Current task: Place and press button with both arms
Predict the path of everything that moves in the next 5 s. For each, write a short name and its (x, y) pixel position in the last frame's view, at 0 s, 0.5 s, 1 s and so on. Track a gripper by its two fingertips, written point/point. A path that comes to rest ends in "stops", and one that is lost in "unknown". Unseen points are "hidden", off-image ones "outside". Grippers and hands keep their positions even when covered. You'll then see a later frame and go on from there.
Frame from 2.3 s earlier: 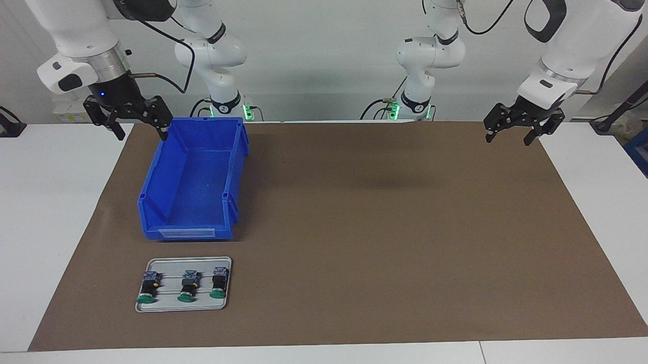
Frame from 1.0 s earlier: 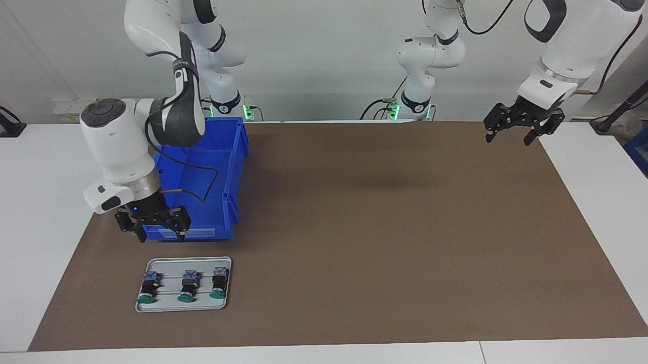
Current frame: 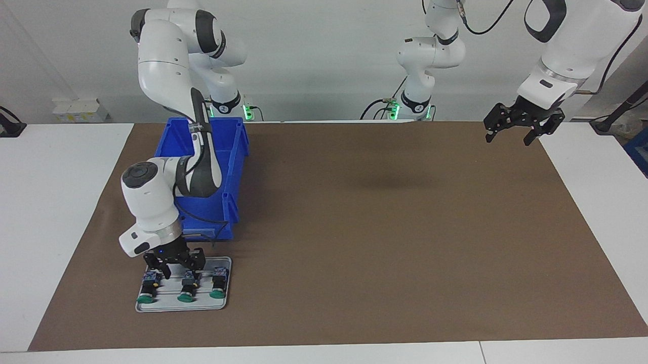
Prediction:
green-capped push button: (188, 286) (188, 286) (188, 286) (185, 275) (197, 254) (242, 231) (295, 214) (325, 211) (329, 218) (332, 223) (332, 223)
robot's right gripper: (170, 276)/(196, 277) (178, 281)/(202, 281) (183, 282)/(198, 282) (181, 275)/(195, 275) (190, 242)/(204, 245) (244, 223)/(254, 232) (302, 200)/(308, 211) (333, 205)/(336, 216) (339, 210)/(340, 221) (336, 213)/(338, 228) (326, 207)/(328, 228)

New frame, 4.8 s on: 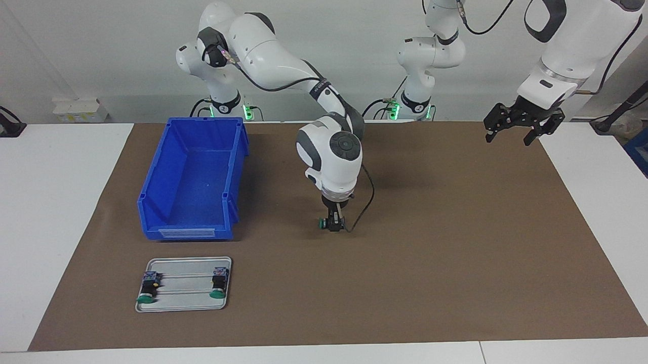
robot's left gripper: (491, 139)/(527, 141) (491, 139)/(527, 141) (490, 139)/(526, 142) (477, 142)/(515, 150) (434, 146)/(464, 164) (401, 157)/(419, 179) (364, 182)/(375, 203) (335, 199)/(343, 219) (325, 209)/(333, 229) (319, 210)/(326, 228) (318, 215)/(325, 233)
robot's right gripper: (331, 208)/(332, 228) (302, 190)/(305, 213) (234, 156)/(247, 176) (173, 141)/(198, 150) (151, 132)/(178, 136) (153, 134)/(181, 137) (146, 141)/(177, 142) (154, 142)/(183, 142) (156, 139)/(185, 139) (157, 134)/(189, 135) (154, 133)/(187, 134)

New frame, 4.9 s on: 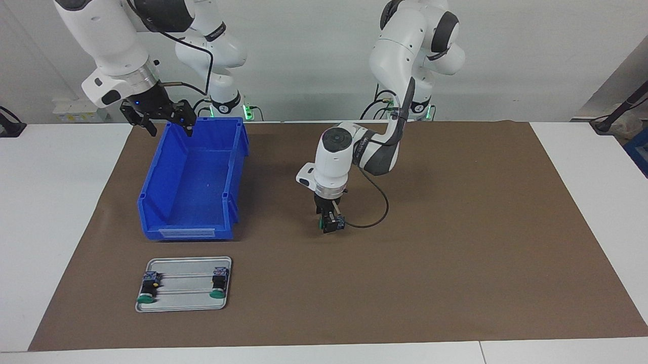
green-capped push button: (331, 223) (332, 224) (346, 223) (369, 217) (397, 209) (408, 209) (400, 208) (383, 207) (373, 205) (366, 203) (367, 202)
robot's left gripper: (318, 215)/(326, 233) (323, 222)/(327, 232) (329, 223)/(333, 232) (365, 216)/(373, 225) (390, 207)/(399, 217) (399, 209)/(407, 219) (390, 207)/(399, 217) (370, 204)/(378, 213) (362, 201)/(370, 209) (360, 199)/(368, 207) (360, 196)/(371, 207)
robot's right gripper: (155, 133)/(188, 134) (151, 132)/(185, 133) (132, 131)/(167, 133) (127, 131)/(163, 132) (128, 133)/(164, 134) (128, 133)/(164, 135) (129, 133)/(165, 135) (133, 133)/(170, 134) (134, 133)/(171, 135) (138, 136)/(174, 137) (139, 140)/(175, 141)

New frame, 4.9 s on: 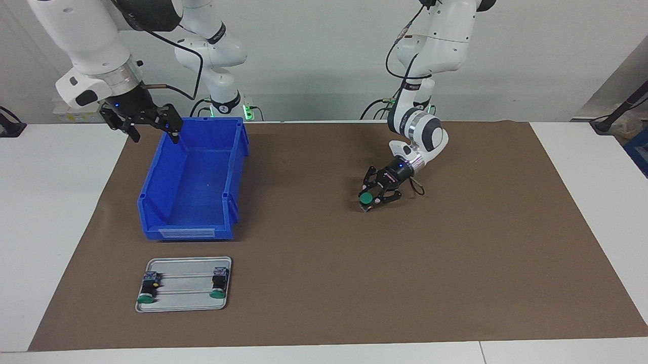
robot's left gripper: (360, 197)/(369, 206) (360, 195)/(373, 208) (366, 194)/(379, 208) (369, 195)/(383, 209) (369, 194)/(384, 208) (373, 188)/(389, 204) (399, 191)/(414, 208) (405, 181)/(421, 198) (404, 173)/(422, 187) (401, 171)/(402, 171) (376, 183)/(376, 183)

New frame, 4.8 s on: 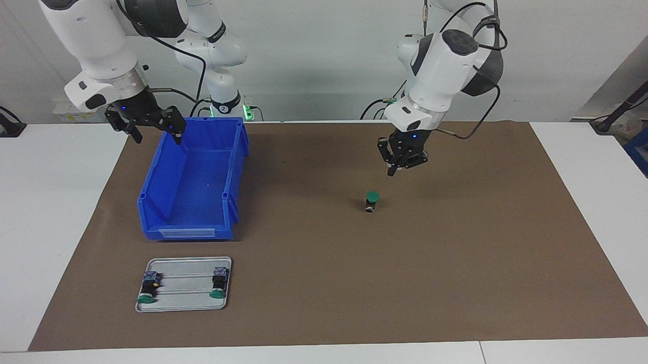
robot's left gripper: (381, 177)/(381, 177) (375, 188)/(376, 188) (371, 196)/(371, 196) (371, 196)/(371, 196) (380, 182)/(389, 184) (430, 164)/(462, 167) (475, 140)/(512, 144) (480, 133)/(517, 137) (474, 134)/(509, 138) (482, 133)/(517, 138) (481, 133)/(517, 138)
robot's right gripper: (142, 140)/(178, 141) (142, 140)/(178, 142) (142, 140)/(179, 141) (142, 139)/(179, 141) (142, 139)/(179, 141) (142, 139)/(179, 141) (149, 144)/(187, 144) (190, 142)/(227, 141) (270, 156)/(305, 156) (341, 179)/(371, 178) (359, 192)/(386, 191)

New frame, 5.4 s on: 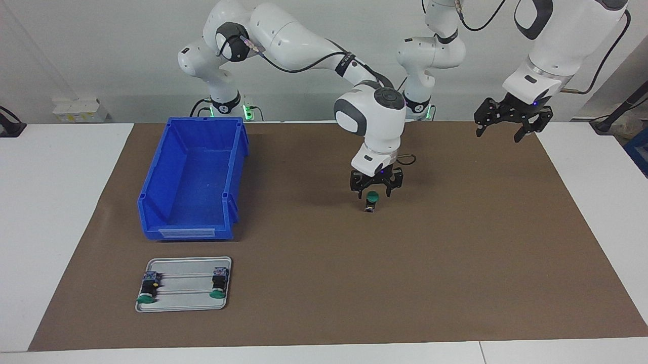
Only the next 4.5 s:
green-capped push button: (372, 202) (372, 202) (372, 202) (372, 202) (372, 202) (372, 202) (368, 202) (320, 208) (254, 217) (197, 221)
robot's right gripper: (364, 198)/(389, 196) (360, 202)/(382, 202) (360, 203)/(381, 205) (363, 203)/(380, 205) (366, 201)/(381, 204) (368, 202)/(379, 203) (363, 202)/(373, 205) (331, 208)/(342, 212) (254, 213)/(263, 221) (189, 218)/(195, 229)

